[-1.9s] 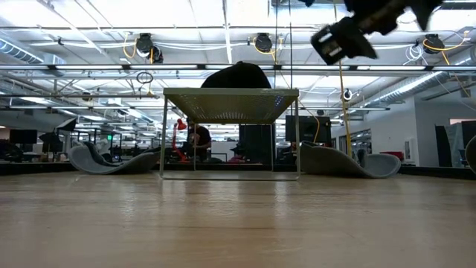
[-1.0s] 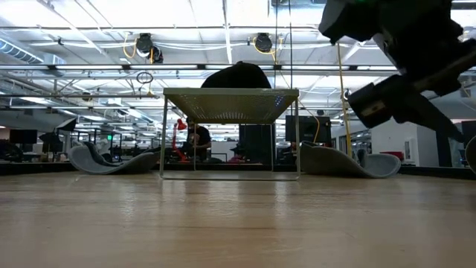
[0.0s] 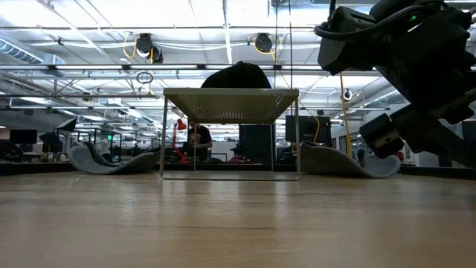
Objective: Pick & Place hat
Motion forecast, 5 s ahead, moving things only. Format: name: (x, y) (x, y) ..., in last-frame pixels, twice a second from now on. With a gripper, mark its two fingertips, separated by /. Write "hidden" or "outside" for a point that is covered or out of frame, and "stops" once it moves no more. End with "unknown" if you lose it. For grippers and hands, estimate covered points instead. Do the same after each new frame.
black baseball cap: (474, 155) hidden hidden hidden (446, 112) (363, 92) (280, 34) (297, 7) hidden hidden hidden
robot's right gripper: outside outside outside outside (469, 88)/(468, 89) (396, 61)/(396, 61) (334, 26)/(334, 26) outside outside outside outside

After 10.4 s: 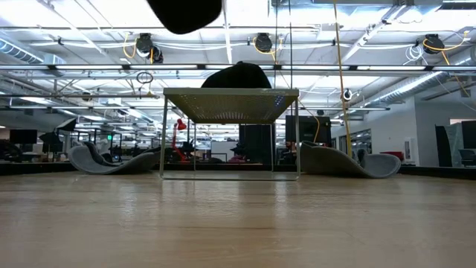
black baseball cap: (185, 10) (220, 13) (206, 21) (218, 43) (230, 59) (231, 60) (231, 62) (235, 69) (239, 72) stops
robot's left gripper: outside outside outside (226, 24)/(227, 24) (228, 43)/(229, 43) (232, 43)/(233, 43) (235, 50)/(236, 50) (239, 65)/(240, 65) (240, 75)/(242, 76) (237, 72)/(246, 71) (240, 53)/(252, 46)

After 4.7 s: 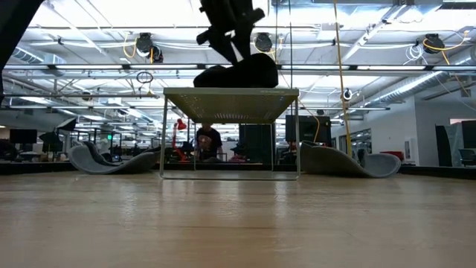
robot's left gripper: (238, 66)/(250, 63) (237, 43)/(248, 35) (227, 8)/outside outside (152, 13)/outside (97, 39)/(111, 28) (59, 52)/(82, 46) (60, 64)/(85, 62) (54, 74)/(79, 75) (54, 80)/(77, 83) (42, 99)/(66, 104)

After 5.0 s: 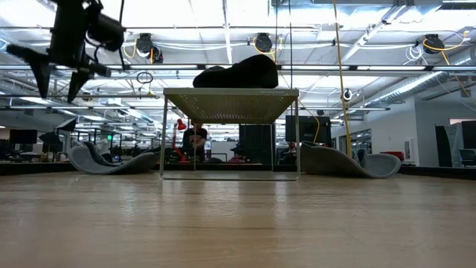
gray baseball cap: (112, 161) (112, 161) (112, 161) (112, 161) (112, 161) (113, 161) (114, 160) (114, 160) (120, 147) (126, 131) (139, 102)
robot's left gripper: (42, 99)/(66, 104) (61, 136)/(84, 137) (75, 137)/(97, 136) (83, 146)/(104, 146) (88, 148)/(109, 147) (89, 148)/(110, 147) (87, 147)/(108, 146) (70, 170)/(94, 168) (83, 172)/(92, 171) (91, 143)/(91, 143) (107, 85)/(107, 85)

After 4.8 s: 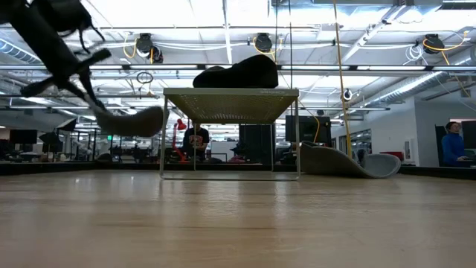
gray baseball cap: (130, 121) (153, 74) (176, 26) hidden hidden hidden hidden hidden hidden hidden hidden
robot's left gripper: (99, 109)/(99, 108) (124, 53)/(124, 53) (151, 30)/(151, 30) outside outside outside outside outside outside outside outside

